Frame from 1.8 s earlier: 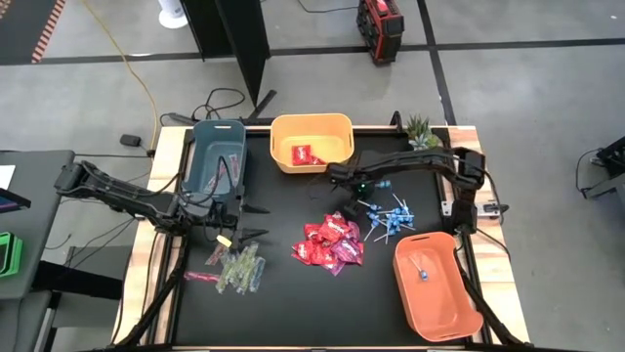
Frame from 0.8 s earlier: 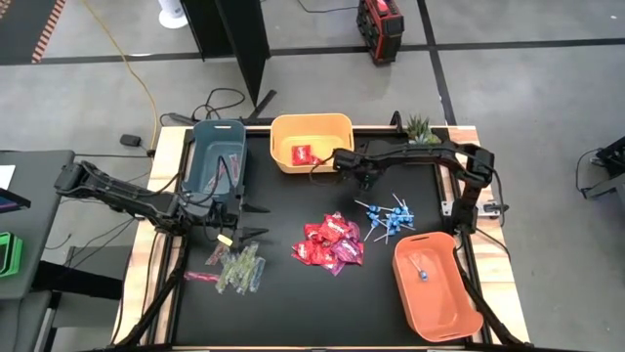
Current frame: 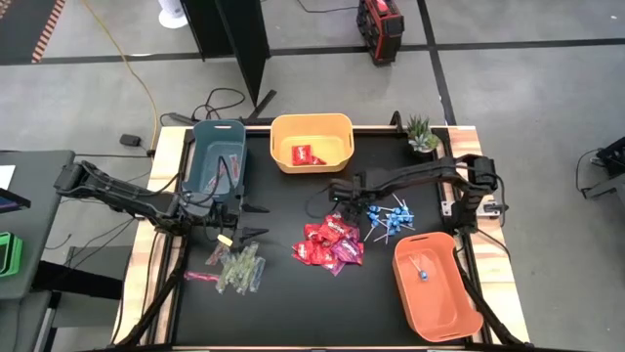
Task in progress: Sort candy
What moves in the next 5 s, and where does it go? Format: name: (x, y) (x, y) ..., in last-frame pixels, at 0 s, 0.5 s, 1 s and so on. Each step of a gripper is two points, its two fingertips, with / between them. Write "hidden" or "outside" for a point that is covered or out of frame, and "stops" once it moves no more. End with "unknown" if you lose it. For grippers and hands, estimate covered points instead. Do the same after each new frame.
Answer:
blue lollipop: (370, 206) (370, 206) (371, 207) (371, 207) (371, 205) hidden hidden hidden hidden (411, 279) (411, 279)
robot's right gripper: (352, 208)/(358, 196) (360, 211)/(366, 200) (361, 208)/(367, 197) (362, 203)/(365, 197) (362, 202)/(362, 202) (357, 196)/(357, 196) (388, 234)/(388, 234) (418, 264)/(421, 261) (401, 246)/(411, 231) (378, 177)/(386, 163) (368, 178)/(369, 165)

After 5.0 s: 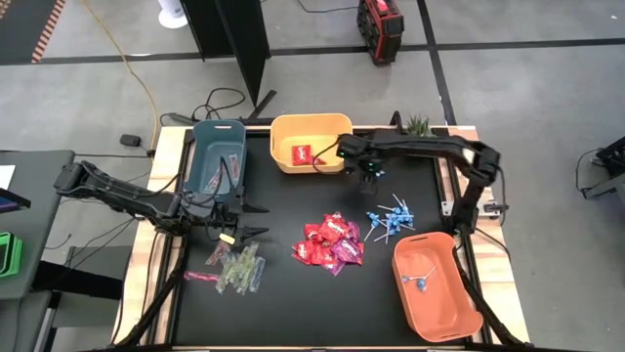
yellow bin: (311, 143) (310, 151) (309, 156) (313, 154) (316, 154) (318, 155) (318, 159) (318, 166) stops
robot's right gripper: (368, 178)/(369, 165) (368, 184)/(368, 171) (366, 175)/(369, 162) (366, 180)/(373, 168) (369, 181)/(376, 169) (370, 172)/(377, 160) (373, 182)/(379, 170) (363, 176)/(371, 165) (369, 178)/(377, 167) (370, 183)/(376, 171) (370, 188)/(374, 178)

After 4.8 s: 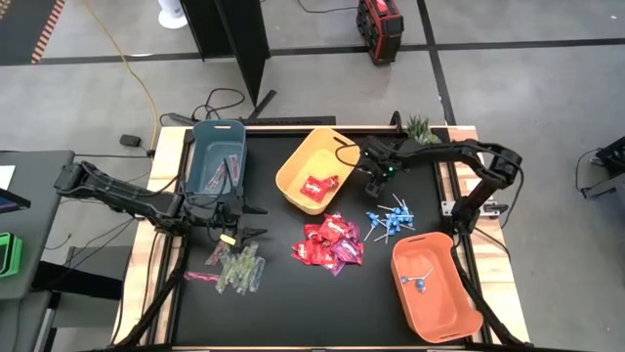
blue lollipop: hidden hidden hidden (373, 201) (403, 230) (434, 259) hidden (439, 277) stops
robot's right gripper: (369, 187)/(375, 175) (371, 187)/(373, 185) (373, 198)/(373, 197) (378, 208)/(379, 206) (411, 249)/(411, 247) (440, 270)/(445, 262) (421, 268)/(428, 255) (394, 235)/(398, 224) (377, 208)/(385, 199) (395, 204)/(403, 196) (401, 208)/(411, 199)

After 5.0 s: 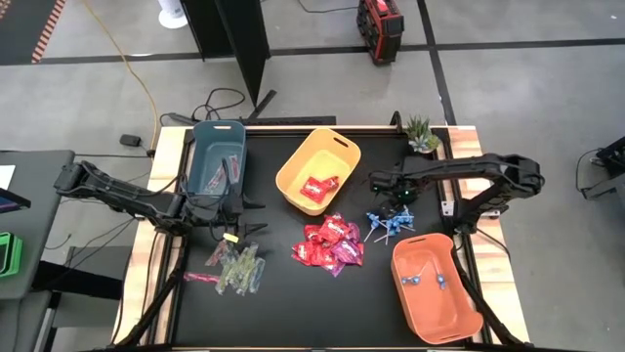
blue lollipop: (392, 210) (392, 210) (392, 210) (395, 207) hidden hidden hidden hidden hidden (423, 262) (423, 262)
robot's left gripper: (265, 207)/(267, 224) (265, 207)/(267, 224) (265, 207)/(267, 224) (265, 207)/(267, 224) (265, 207)/(267, 224) (265, 206)/(267, 223) (262, 209)/(264, 226) (246, 222)/(246, 239) (236, 228)/(239, 244) (237, 225)/(240, 241) (240, 223)/(243, 239)
robot's right gripper: (401, 208)/(411, 199) (401, 207)/(408, 202) (402, 205)/(402, 204) (394, 194)/(394, 194) (389, 192)/(389, 192) (418, 250)/(418, 249) (415, 273)/(423, 261) (388, 249)/(396, 231) (350, 249)/(352, 231) (344, 257)/(344, 248) (341, 249)/(341, 249)

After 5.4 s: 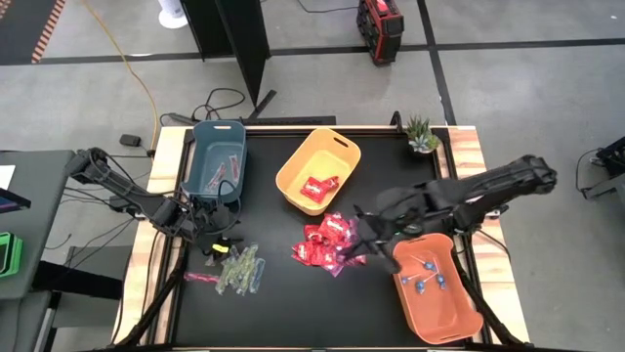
purple candy packet: (348, 240) (333, 201) (317, 161) (309, 175) stops
reddish wrapped candy stick: (217, 253) (217, 253) (217, 253) hidden hidden hidden hidden (224, 257) (222, 173) stops
robot's left gripper: (240, 223)/(243, 239) (240, 223)/(243, 239) (239, 224)/(242, 240) (215, 240)/(220, 255) (208, 245)/(214, 259) (211, 251)/(211, 253) (217, 248)/(217, 248) (222, 260)/(222, 260) (222, 182)/(222, 182) (206, 169)/(208, 171) (214, 184)/(223, 197)
robot's right gripper: (344, 260)/(344, 260) (332, 205)/(332, 205) (314, 164)/(315, 162) (305, 159)/(316, 144) (301, 165)/(311, 148) (298, 173)/(307, 156) (296, 191)/(303, 172) (299, 204)/(304, 184) (299, 206)/(305, 186) (298, 209)/(303, 189) (298, 212)/(303, 192)

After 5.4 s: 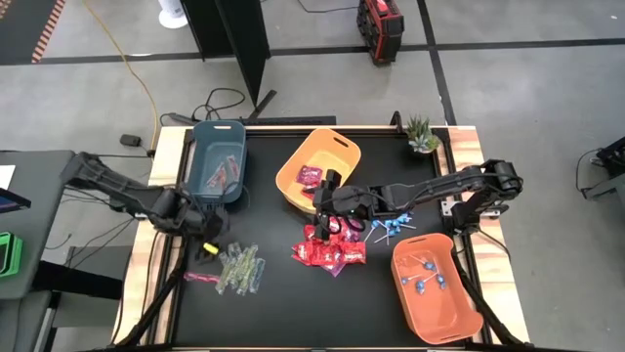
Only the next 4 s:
pink wrapped candy stick: (202, 277) (202, 277) hidden hidden (214, 275) (209, 265) (209, 184) hidden hidden
robot's left gripper: (222, 236)/(222, 251) (205, 271)/(203, 286) (203, 265)/(204, 280) (205, 275)/(205, 276) (210, 276)/(210, 277) (208, 272)/(207, 273) (219, 176)/(220, 177) (201, 160)/(208, 165) (214, 157)/(229, 168)
robot's right gripper: (298, 212)/(303, 192) (300, 211)/(305, 191) (301, 211)/(306, 191) (301, 211)/(306, 191) (301, 211)/(306, 191) (301, 211)/(306, 191) (301, 212)/(306, 192) (306, 230)/(309, 209) (325, 247)/(330, 228)

